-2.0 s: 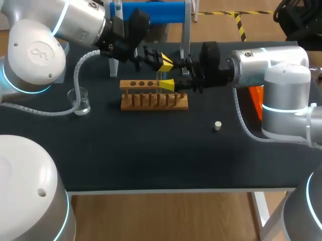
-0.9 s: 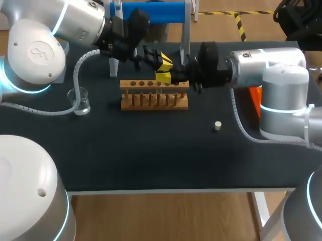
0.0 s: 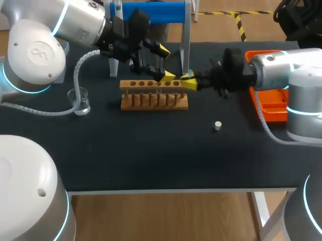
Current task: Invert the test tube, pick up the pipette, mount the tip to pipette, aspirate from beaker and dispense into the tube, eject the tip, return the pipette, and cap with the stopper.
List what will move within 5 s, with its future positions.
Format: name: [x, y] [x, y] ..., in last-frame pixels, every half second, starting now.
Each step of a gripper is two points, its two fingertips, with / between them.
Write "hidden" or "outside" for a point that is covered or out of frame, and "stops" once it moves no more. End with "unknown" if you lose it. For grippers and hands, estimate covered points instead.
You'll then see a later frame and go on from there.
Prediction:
translucent blue pipette tip: [190, 78] [222, 82] [244, 90] [247, 93] stops
robot's left gripper: [170, 56]/[174, 76] [170, 56]/[174, 76] [170, 56]/[174, 76] [170, 56]/[174, 76] [170, 56]/[174, 76] [131, 41]/[142, 59] [104, 35]/[122, 47] [106, 29]/[127, 38] [107, 28]/[129, 37] [109, 22]/[130, 32] [109, 21]/[132, 28]
robot's right gripper: [180, 83]/[180, 81] [214, 87]/[214, 85] [234, 94]/[233, 93] [236, 97]/[235, 96] stops

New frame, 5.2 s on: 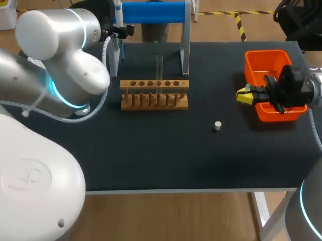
robot's left gripper: [108, 19]/[131, 26] [104, 14]/[128, 19] [106, 11]/[129, 15] [106, 14]/[130, 16] [108, 14]/[132, 17] [114, 13]/[127, 14] [113, 11]/[125, 13] stops

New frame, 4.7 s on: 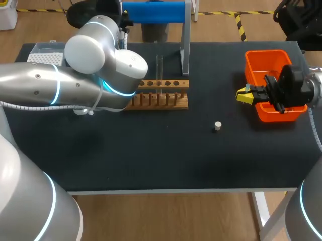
white pipette with blue shaft: [120, 26] [120, 26] [120, 26] hidden [117, 14] [117, 13] [119, 13] [121, 13] [131, 18] [127, 16] [137, 15]
robot's left gripper: [113, 11]/[124, 12] [114, 11]/[123, 12] [115, 8]/[121, 9] outside outside outside outside outside outside/[138, 2] outside/[133, 1] outside

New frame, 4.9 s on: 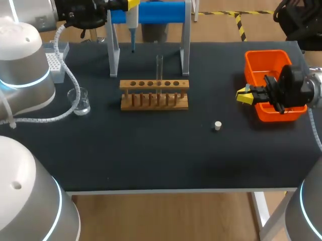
white pipette with blue shaft: [132, 14] [156, 18] [176, 29] [183, 35] stops
translucent blue pipette tip: [247, 92] [247, 92] [247, 92] [247, 92] [247, 92] [247, 92] [247, 92] [247, 92] [243, 93] [230, 93] [219, 94]
robot's left gripper: outside outside [183, 6]/[186, 12] [189, 13]/[192, 19] [190, 15]/[192, 22] stops
robot's right gripper: [235, 97]/[235, 95] [236, 97]/[235, 95] [235, 97]/[235, 95] [236, 97]/[235, 95] [235, 97]/[235, 95] [235, 97]/[235, 95] [235, 97]/[235, 95] [235, 97]/[235, 95] [233, 97]/[233, 96] [220, 98]/[220, 97] [207, 100]/[207, 99]

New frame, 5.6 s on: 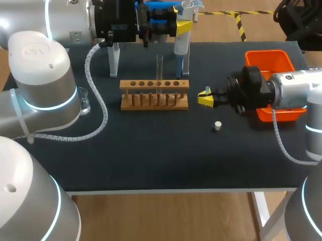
translucent blue pipette tip: [207, 94] [200, 93] [194, 92] [189, 91] [184, 89] [180, 89] stops
robot's right gripper: [197, 100]/[196, 98] [191, 99]/[190, 97] [183, 97]/[183, 95] [179, 95]/[179, 94] [174, 93]/[173, 92] [170, 93]/[169, 91] stops

